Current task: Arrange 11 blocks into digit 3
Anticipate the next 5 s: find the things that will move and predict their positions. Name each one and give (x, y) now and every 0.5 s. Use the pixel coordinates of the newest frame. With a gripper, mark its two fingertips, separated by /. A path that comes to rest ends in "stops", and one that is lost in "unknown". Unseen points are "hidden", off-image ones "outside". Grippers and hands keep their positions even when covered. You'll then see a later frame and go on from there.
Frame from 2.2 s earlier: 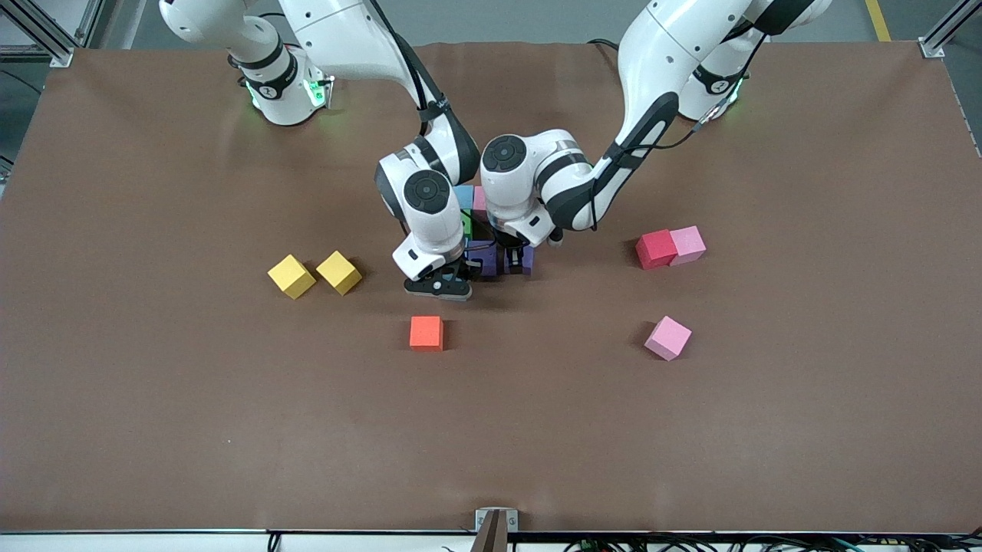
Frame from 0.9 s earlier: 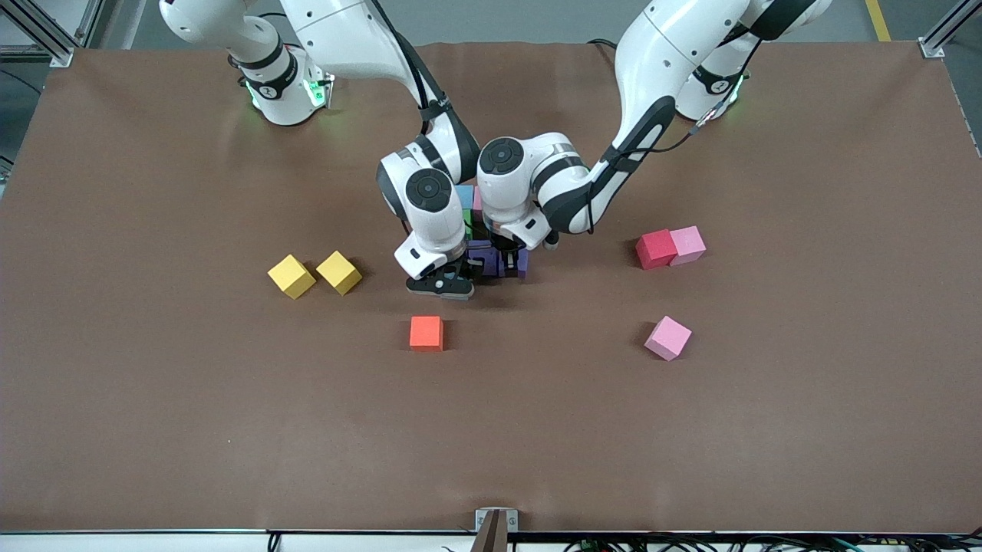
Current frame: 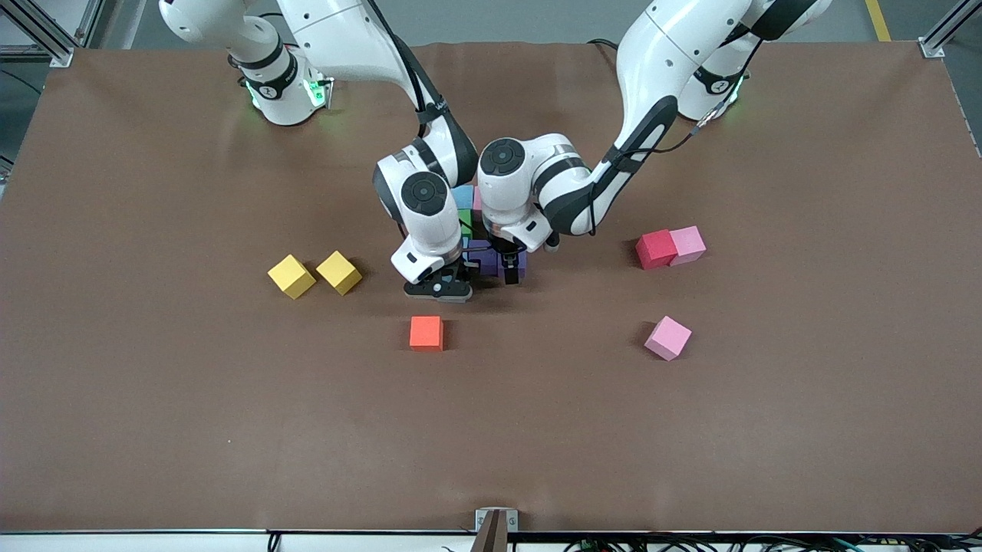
robot's left gripper: (514, 278)/(510, 244) (513, 274)/(512, 239) (521, 263)/(521, 227) (559, 289)/(565, 249) (634, 328)/(642, 285) (651, 346)/(667, 305) (676, 359)/(692, 319) (678, 361)/(694, 320) (670, 357)/(688, 319) stops

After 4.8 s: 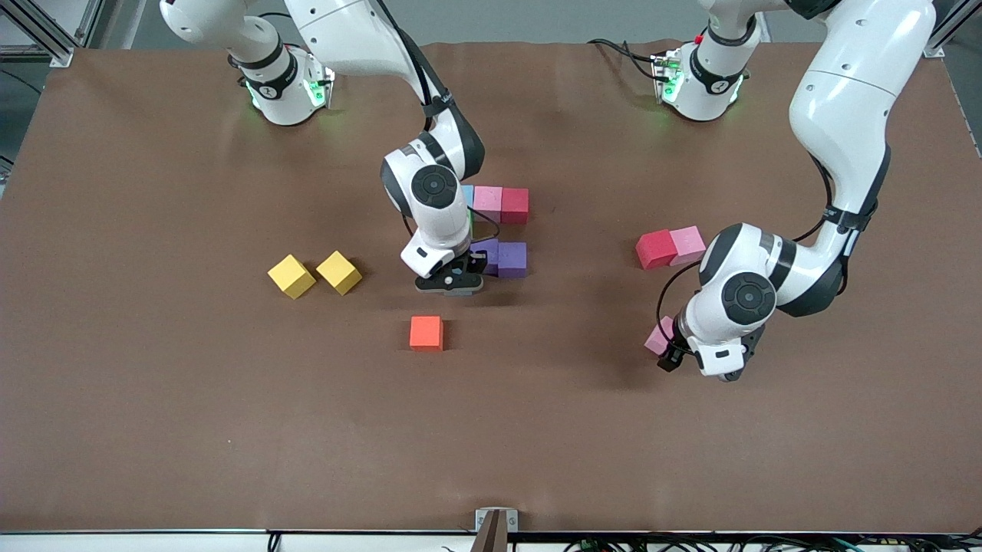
robot's right gripper: (446, 278)/(468, 276) (446, 278)/(468, 276) (432, 281)/(472, 280) (427, 285)/(468, 285) (349, 282)/(394, 292) (240, 282)/(284, 304) (260, 290)/(291, 324) (344, 311)/(356, 354) (375, 333)/(374, 377) (402, 326)/(401, 368) (418, 318)/(419, 360)

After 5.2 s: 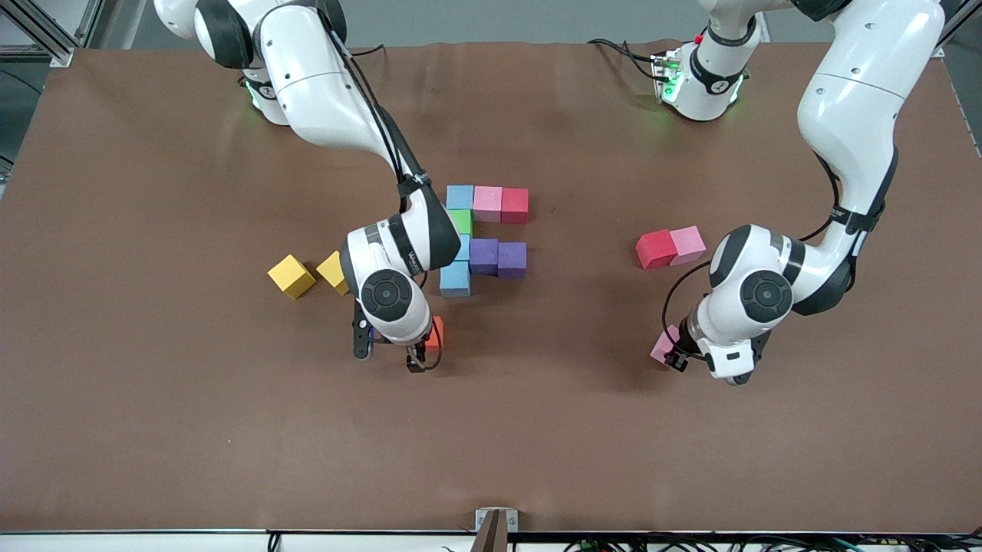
orange block: (427, 333) (427, 333) (427, 333) (428, 337) (430, 337) (435, 334) (445, 327) (450, 321) (453, 312) stops
robot's right gripper: (420, 316)/(421, 358) (421, 312)/(423, 353) (422, 317)/(423, 353) (422, 325)/(426, 351) (419, 327)/(434, 346) (418, 332)/(441, 339) (434, 323)/(458, 327) (437, 322)/(461, 325) (441, 311)/(465, 313) stops

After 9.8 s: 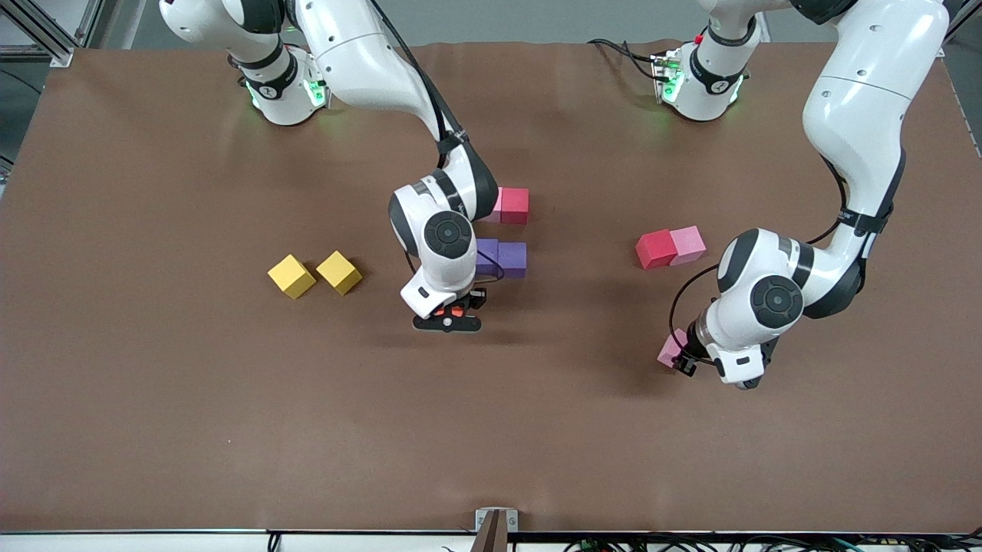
pink block: (678, 353) (678, 353) (678, 353) (678, 353) (678, 353) (678, 353) (678, 353) (678, 353) (678, 353) (658, 353) (607, 352)
robot's left gripper: (680, 359)/(690, 339) (680, 359)/(690, 339) (680, 359)/(690, 339) (680, 359)/(690, 339) (680, 359)/(690, 339) (680, 359)/(690, 339) (680, 359)/(689, 339) (680, 359)/(689, 339) (679, 359)/(689, 338) (672, 364)/(681, 343) (610, 360)/(615, 337)
robot's right gripper: (439, 308)/(463, 309) (439, 308)/(463, 309) (443, 307)/(467, 308) (444, 307)/(468, 307) (444, 307)/(468, 307) (443, 307)/(467, 308) (443, 307)/(467, 308) (442, 307)/(468, 308) (434, 306)/(475, 307) (426, 310)/(468, 313) (303, 298)/(351, 307)

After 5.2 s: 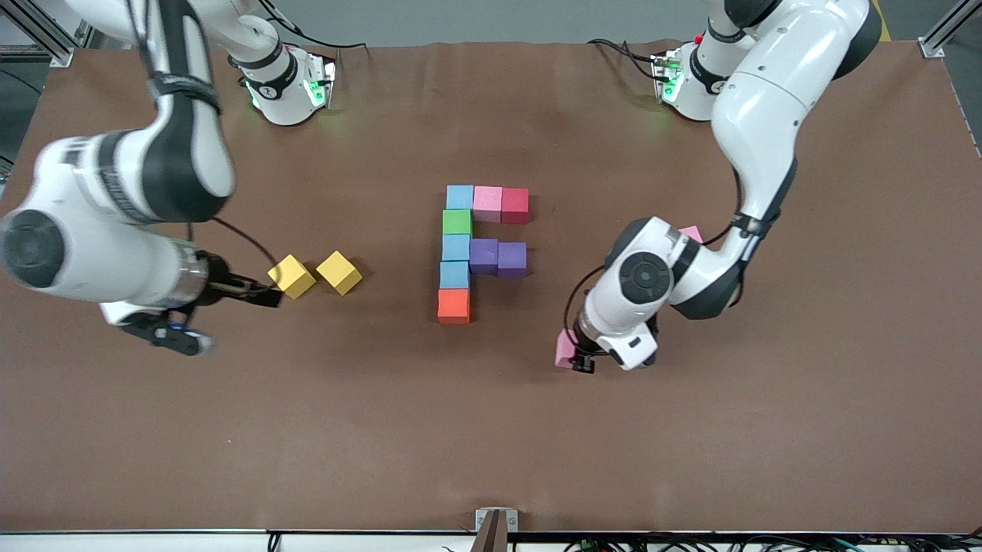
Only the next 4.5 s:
pink block: (574, 351) (525, 336) (498, 315) (491, 312) (486, 310) stops
robot's left gripper: (577, 359)/(579, 336) (528, 343)/(526, 320) (501, 321)/(499, 300) (494, 317)/(493, 295) (488, 317)/(487, 296) (486, 322)/(485, 296) (493, 327)/(495, 289) (552, 295)/(554, 254) (638, 282)/(632, 241) (671, 271)/(661, 233)
robot's right gripper: (235, 281)/(281, 297) (138, 269)/(186, 286) (100, 265)/(157, 276) (64, 265)/(121, 279) (59, 269)/(117, 282) (68, 272)/(126, 285) (69, 273)/(127, 286) (77, 283)/(130, 294) (61, 272)/(116, 280) (69, 258)/(124, 270)

